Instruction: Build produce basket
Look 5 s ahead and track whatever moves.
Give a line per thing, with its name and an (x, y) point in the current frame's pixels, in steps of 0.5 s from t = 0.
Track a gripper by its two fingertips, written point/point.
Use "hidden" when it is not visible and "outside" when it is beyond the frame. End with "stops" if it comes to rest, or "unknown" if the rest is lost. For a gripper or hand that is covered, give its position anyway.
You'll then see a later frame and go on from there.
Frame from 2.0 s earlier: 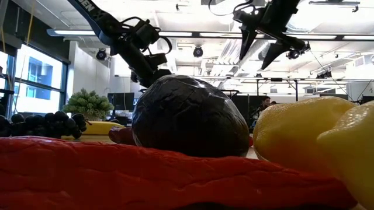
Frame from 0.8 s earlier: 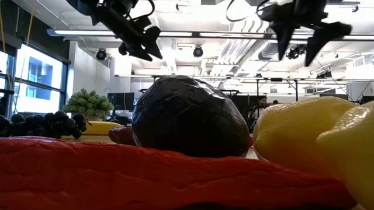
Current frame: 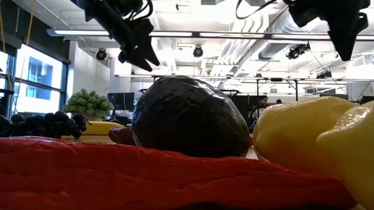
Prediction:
green lime: hidden hidden hidden hidden hidden hidden hidden (346, 93) (257, 64) (219, 52) (196, 44)
robot's left gripper: (152, 70)/(159, 65) (154, 69)/(161, 63) (152, 69)/(161, 64) (152, 70)/(161, 64) (152, 70)/(161, 64) (152, 69)/(160, 64) (152, 69)/(160, 64) (152, 69)/(161, 64) (152, 70)/(161, 64) (154, 69)/(162, 62) (160, 64)/(169, 52)
robot's right gripper: (342, 53)/(346, 61) outside outside outside outside outside outside (350, 95)/(348, 93) (251, 62)/(254, 64) (219, 57)/(224, 60) (196, 41)/(199, 46)

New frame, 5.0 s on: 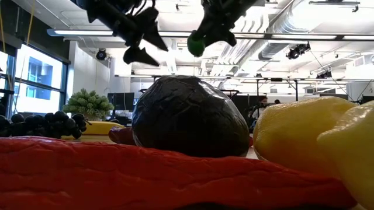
green lime: (196, 44) (192, 39) (188, 34) (182, 31) (178, 29) (177, 30) (175, 36) (167, 53) (166, 68) (169, 76) hidden
robot's left gripper: (160, 64)/(169, 52) (172, 46)/(178, 32) (174, 41)/(180, 28) (173, 41)/(180, 28) (172, 42)/(179, 32) (173, 38)/(179, 30) (176, 39)/(179, 36) (163, 57)/(167, 56) (160, 73)/(163, 73) (165, 81)/(169, 81) (164, 99)/(169, 99)
robot's right gripper: (196, 41)/(199, 46) (188, 30)/(191, 37) (187, 29)/(191, 37) (180, 27)/(185, 35) (176, 23)/(180, 32) (175, 23)/(179, 32) (176, 26)/(182, 38) (183, 36)/(192, 49) (184, 37)/(193, 49) (191, 46)/(200, 57) (194, 51)/(204, 61)

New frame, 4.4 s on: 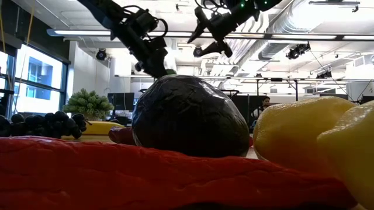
robot's left gripper: (164, 79)/(167, 79) (164, 98)/(168, 98) (160, 99)/(168, 99) (159, 89)/(168, 88) (157, 62)/(165, 59) (152, 61)/(160, 58) (152, 61)/(160, 58) (152, 61)/(160, 59) (151, 62)/(159, 60) (149, 63)/(157, 62) (147, 63)/(155, 63)
robot's right gripper: (189, 43)/(198, 54) (194, 51)/(204, 61) (195, 53)/(205, 62) (203, 54)/(214, 63) (218, 58)/(231, 66) (247, 67)/(264, 70) (278, 77)/(295, 74) (307, 85)/(305, 84) (331, 98)/(310, 98) (327, 110)/(305, 109) (326, 112)/(303, 112)

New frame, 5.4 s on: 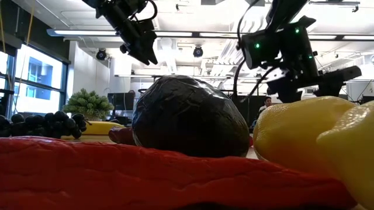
orange oblong produce: hidden hidden hidden hidden (248, 84) (217, 62) (211, 61) (213, 68) (211, 85) hidden hidden
robot's right gripper: (328, 120)/(305, 120) (333, 133)/(311, 132) (322, 128)/(314, 126) (288, 103)/(290, 104) (245, 80)/(251, 85) (208, 49)/(214, 57) (210, 37)/(215, 42) (209, 61)/(214, 63) (203, 76)/(208, 78) (202, 89)/(208, 90) (202, 93)/(210, 95)

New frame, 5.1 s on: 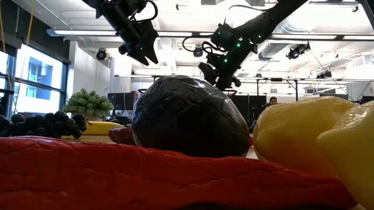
robot's left gripper: (147, 63)/(156, 62) (140, 71)/(148, 69) (126, 78)/(134, 76) (102, 79)/(109, 75) (76, 71)/(80, 66) (8, 58)/(21, 51) outside outside outside outside outside
robot's right gripper: (202, 93)/(211, 95) (203, 85)/(212, 88) (204, 77)/(213, 80) (209, 67)/(218, 70) (209, 60)/(219, 66) (204, 57)/(214, 64) (206, 52)/(216, 62) (211, 46)/(221, 59) (211, 42)/(222, 56) stops

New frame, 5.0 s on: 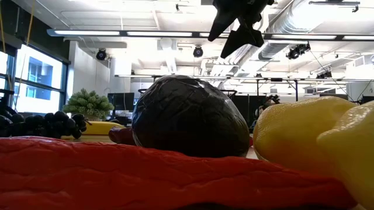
green cucumber: hidden hidden hidden (35, 47) (80, 45) (110, 54) (134, 65) (158, 76) hidden hidden hidden
robot's left gripper: outside outside outside (51, 61)/(63, 58) (94, 46)/(103, 43) (121, 41)/(128, 39) (140, 47)/(145, 45) (159, 72)/(164, 70) (159, 88)/(165, 87) (159, 98)/(165, 96) (157, 99)/(168, 96)
robot's right gripper: (212, 42)/(222, 56) (213, 42)/(223, 56) (213, 43)/(223, 57) (211, 52)/(222, 63) (212, 62)/(224, 71) (217, 69)/(229, 76) stops

